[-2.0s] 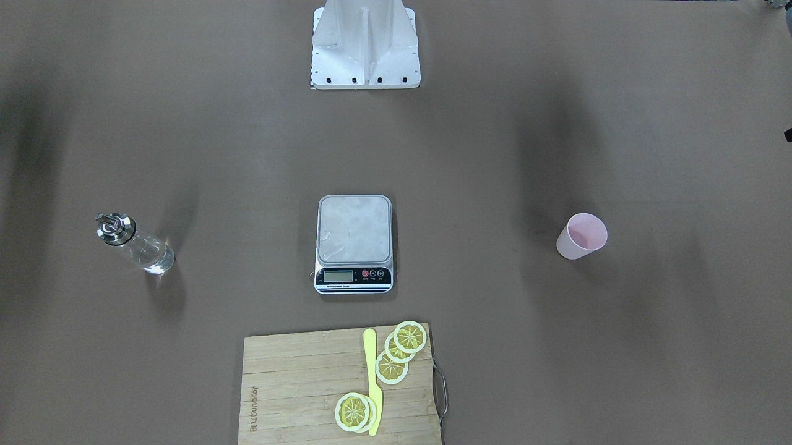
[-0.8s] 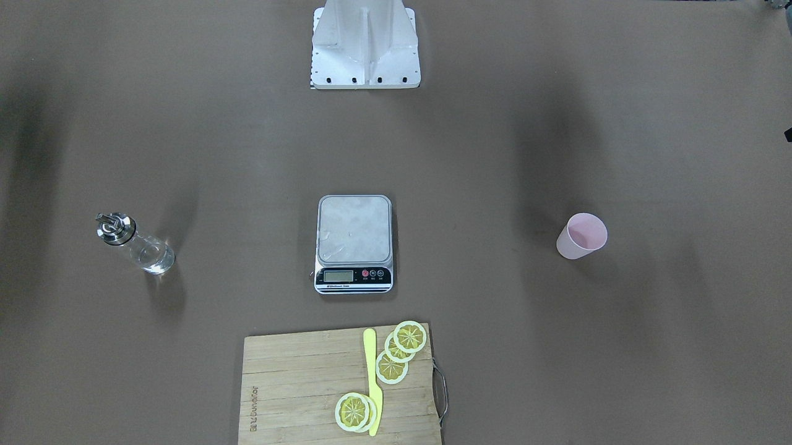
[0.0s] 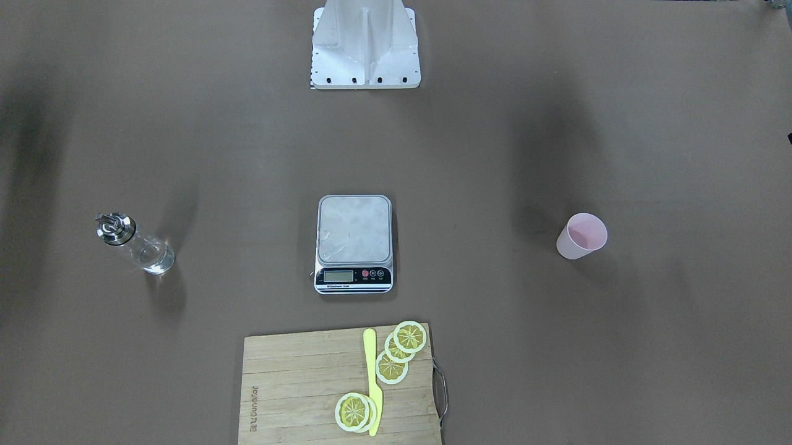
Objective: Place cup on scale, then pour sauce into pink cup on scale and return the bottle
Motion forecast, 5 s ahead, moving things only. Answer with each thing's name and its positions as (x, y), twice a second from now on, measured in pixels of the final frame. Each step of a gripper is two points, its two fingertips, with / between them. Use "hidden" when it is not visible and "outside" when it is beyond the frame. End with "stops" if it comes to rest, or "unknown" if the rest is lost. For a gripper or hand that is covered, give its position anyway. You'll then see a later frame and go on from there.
pink cup: (582, 236) (582, 236) (582, 236) (582, 236) (582, 236) (582, 236) (582, 236) (582, 236) (579, 233) (572, 223) (498, 208)
robot's left gripper: outside/(791, 142) outside outside outside/(782, 165) (733, 180)/(692, 183) (662, 216)/(623, 223) (630, 228)/(591, 234) (620, 230)/(584, 235) (598, 232)/(586, 234) (594, 221)/(593, 221) (524, 203)/(522, 204)

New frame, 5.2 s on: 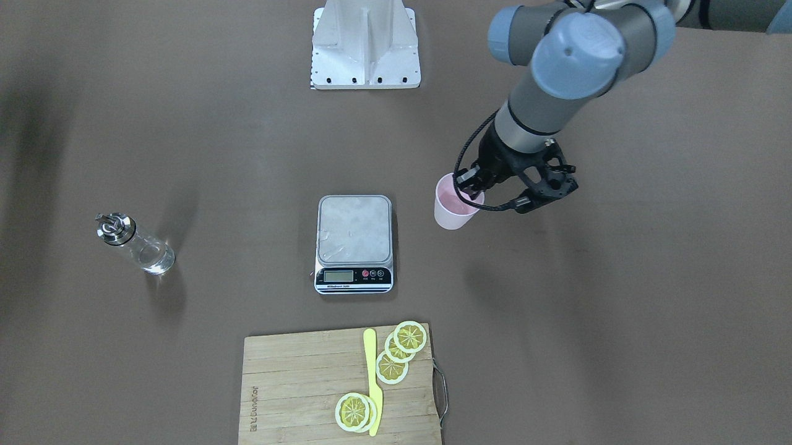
pink cup: (458, 201) (420, 209) (382, 216) (354, 221) stops
robot's left gripper: (475, 195)/(474, 196) (388, 207)/(387, 208) (372, 216)/(371, 216) (370, 212)/(367, 213) (384, 204)/(350, 217) (413, 189)/(370, 205) (434, 183)/(392, 198) (444, 182)/(402, 197) (449, 182)/(407, 198) (457, 185)/(415, 201) (483, 185)/(441, 197)
robot's right gripper: outside outside outside outside outside outside outside (75, 120)/(18, 144) (111, 146)/(53, 162) (127, 162)/(73, 175) (121, 181)/(70, 192)

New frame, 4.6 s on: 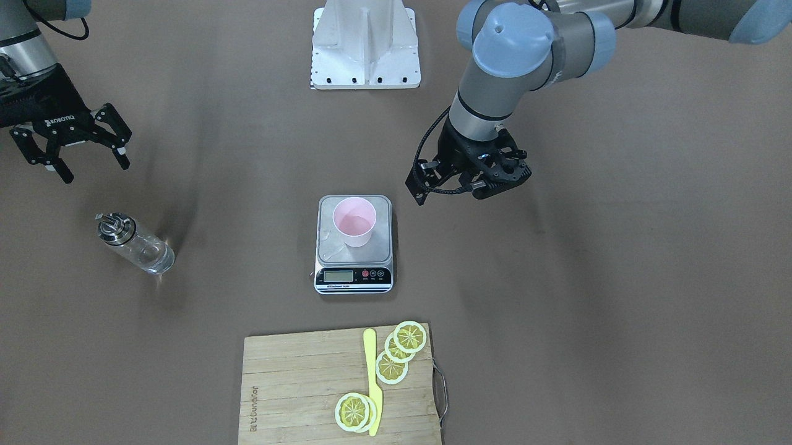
robot's left gripper: (461, 186)/(420, 200) (493, 188)/(451, 199) (525, 193)/(482, 204) (530, 194)/(488, 205) stops
robot's right gripper: (126, 168)/(74, 180) (122, 187)/(71, 197) (143, 197)/(94, 208) (156, 207)/(106, 217) (156, 217)/(105, 225) (161, 225)/(111, 235) (165, 229)/(115, 239) (169, 235)/(119, 245) (171, 239)/(121, 249) (168, 242)/(117, 252) (166, 246)/(115, 256)

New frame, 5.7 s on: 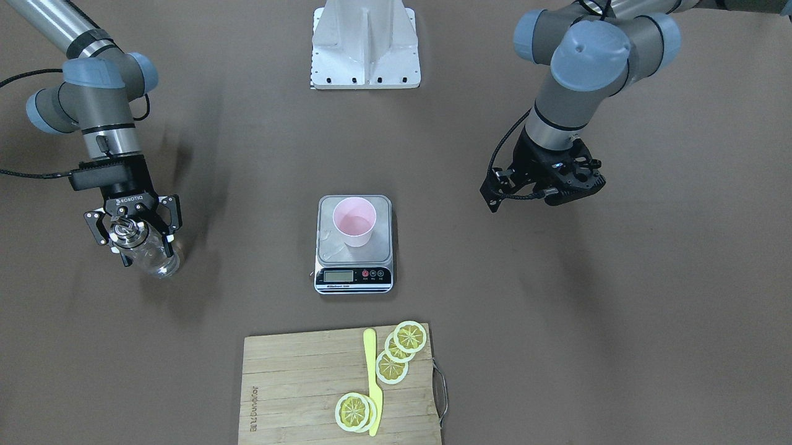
clear glass bottle with metal spout: (145, 247) (139, 247) (133, 247) (127, 247) (176, 244) (207, 234) (237, 224) (249, 224) (260, 224) (267, 228) (268, 232)
robot's left gripper: (535, 196)/(493, 208) (538, 197)/(497, 209) (556, 205)/(514, 218) (603, 218)/(556, 227) (685, 228)/(630, 227) (725, 225)/(668, 222) (727, 228)/(670, 226) (732, 229)/(675, 227) stops
robot's right gripper: (168, 258)/(131, 265) (158, 265)/(118, 274) (149, 266)/(106, 275) (150, 265)/(103, 272) (193, 262)/(150, 267) (237, 246)/(204, 248) (247, 238)/(222, 238) (256, 232)/(236, 230) (261, 235)/(247, 232) (270, 244)/(259, 242) (267, 250)/(259, 247)

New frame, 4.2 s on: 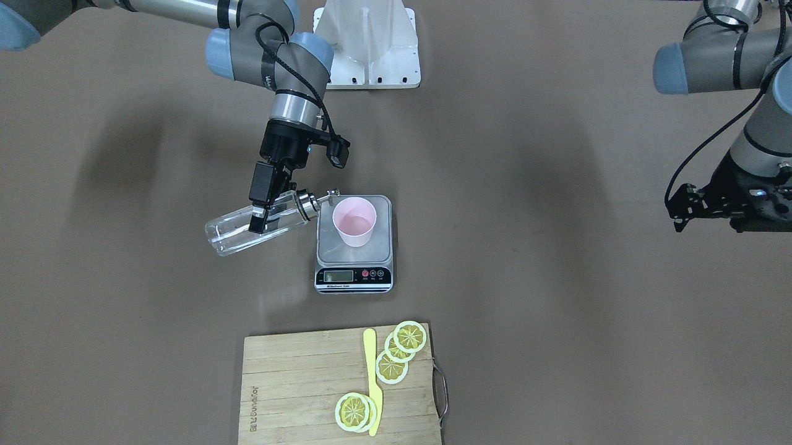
clear glass bottle with metal spout: (265, 224) (268, 232) (267, 232) (266, 232) (267, 232) (271, 232) (275, 232) (229, 237) (182, 241) (140, 248) (111, 261)
robot's right gripper: (266, 238)/(254, 235) (268, 247)/(258, 245) (267, 250)/(261, 246) (263, 250)/(260, 244) (260, 250)/(260, 243) (264, 249)/(263, 240) (278, 251)/(263, 245) (280, 259)/(256, 256) (222, 266)/(184, 269) (157, 263)/(110, 269) (118, 274)/(75, 281)

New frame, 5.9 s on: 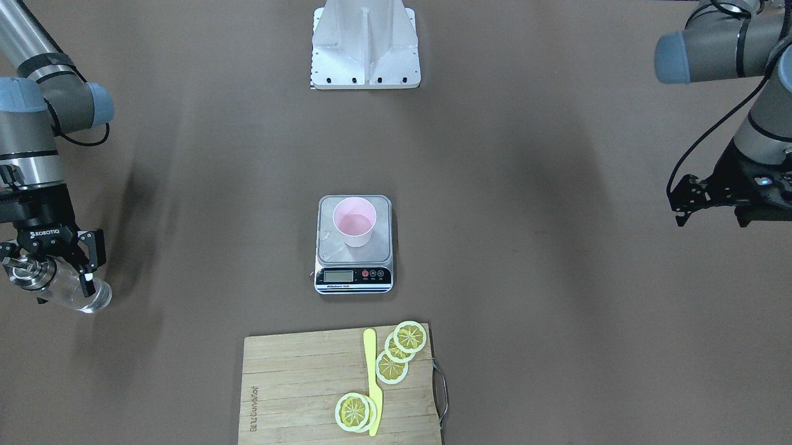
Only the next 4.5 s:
clear glass bottle with metal spout: (59, 283) (58, 284) (57, 286) (60, 286) (63, 286) (63, 286) (68, 286) (74, 286) stops
robot's right gripper: (87, 296)/(47, 301) (85, 299)/(46, 304) (84, 300)/(45, 304) (85, 300)/(46, 304) (89, 298)/(51, 303) (89, 299)/(51, 303) (90, 299)/(52, 304) (98, 293)/(43, 300) (92, 283)/(37, 291) (93, 257)/(39, 267)

